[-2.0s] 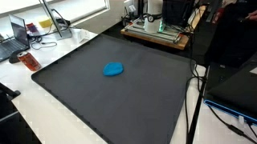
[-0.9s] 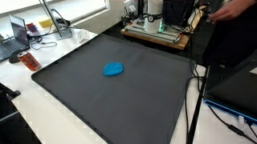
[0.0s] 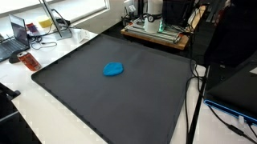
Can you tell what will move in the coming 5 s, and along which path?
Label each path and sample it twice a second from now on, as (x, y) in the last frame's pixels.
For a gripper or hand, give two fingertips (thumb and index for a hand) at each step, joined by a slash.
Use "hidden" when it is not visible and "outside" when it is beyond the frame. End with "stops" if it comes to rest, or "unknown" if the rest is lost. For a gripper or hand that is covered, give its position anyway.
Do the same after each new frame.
thin wooden stick: hidden hidden hidden hidden hidden hidden hidden (157, 10) (150, 9) (132, 24) (123, 41)
gripper: outside outside outside outside outside outside outside outside outside (131, 13)/(133, 14) (119, 35)/(121, 37)

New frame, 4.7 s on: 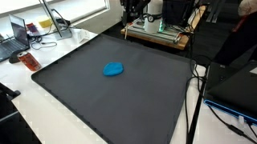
thin wooden stick: (126, 31) (121, 46) (118, 59) (118, 66) (116, 68) (115, 69) (113, 72) (111, 74) (108, 71) (110, 67) (113, 66)
gripper: (126, 20)/(128, 22) (118, 41)/(119, 43) (120, 53)/(122, 56) (120, 63)/(121, 65) (119, 66)/(120, 68) (118, 67)/(119, 69) (118, 70)/(119, 73) (114, 73)/(115, 75) (112, 70)/(113, 73) (114, 65)/(114, 67) (117, 65)/(118, 68)

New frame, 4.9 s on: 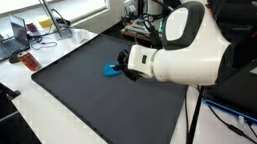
thin wooden stick: (113, 66) hidden hidden hidden hidden (96, 61) (88, 59) (86, 57) (89, 55) (91, 53) (93, 50)
human hand: outside outside outside outside (248, 13)/(246, 21) (236, 9)/(233, 19) (222, 7)/(220, 15) (215, 7)/(213, 15) (211, 7)/(209, 14) (206, 5)/(205, 12) (201, 4)/(200, 10)
gripper: (116, 65)/(117, 67) (119, 66)/(120, 68) (120, 66)/(121, 68) (114, 63)/(116, 65) (102, 58)/(104, 60) (91, 56)/(92, 58) (82, 52)/(83, 54) (77, 51)/(78, 52) (84, 49)/(84, 50) (92, 48)/(92, 49) (91, 45)/(91, 46)

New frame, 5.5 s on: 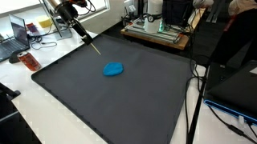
thin wooden stick: (95, 48) (97, 48) (98, 47) (103, 49) (102, 48) (100, 49) (99, 53) (99, 54) (99, 53) (98, 50) (97, 46)
human hand: (198, 2)/(197, 7) (197, 1)/(196, 5) outside outside outside outside (222, 1)/(222, 3) (219, 1)/(219, 3) (218, 0)/(218, 3) outside outside
gripper: (90, 43)/(90, 43) (93, 42)/(93, 42) (94, 41)/(94, 41) (100, 44)/(100, 44) (98, 43)/(98, 42) (97, 45)/(97, 45) (97, 49)/(97, 49) (97, 51)/(96, 50) (97, 50)/(96, 49) (95, 47)/(94, 46) (95, 43)/(94, 41)

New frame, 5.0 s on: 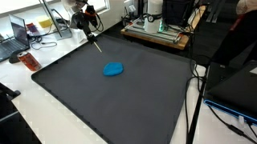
thin wooden stick: (97, 46) (102, 45) (107, 45) (109, 46) (110, 50) (111, 56) (112, 60) (113, 64) (113, 66) (113, 66) (112, 62)
gripper: (95, 43)/(94, 41) (99, 41)/(99, 40) (104, 38)/(104, 38) (105, 39)/(106, 39) (106, 42)/(107, 43) (108, 50)/(109, 51) (110, 55)/(111, 56) (112, 59)/(114, 60) (113, 62)/(114, 63) (113, 62)/(114, 63) (111, 57)/(112, 59)

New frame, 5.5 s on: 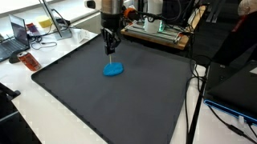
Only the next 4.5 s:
thin wooden stick: (110, 58) (112, 61) (113, 65) (114, 69) (115, 75) (113, 77) (112, 77) (113, 75) (113, 74) hidden
gripper: (109, 52)/(110, 53) (111, 51)/(113, 53) (112, 55)/(114, 57) (117, 64)/(119, 66) (118, 71)/(119, 73) (115, 76)/(116, 77) (115, 75)/(116, 77) (116, 73)/(118, 75) (115, 72)/(116, 74) (109, 71)/(111, 72)

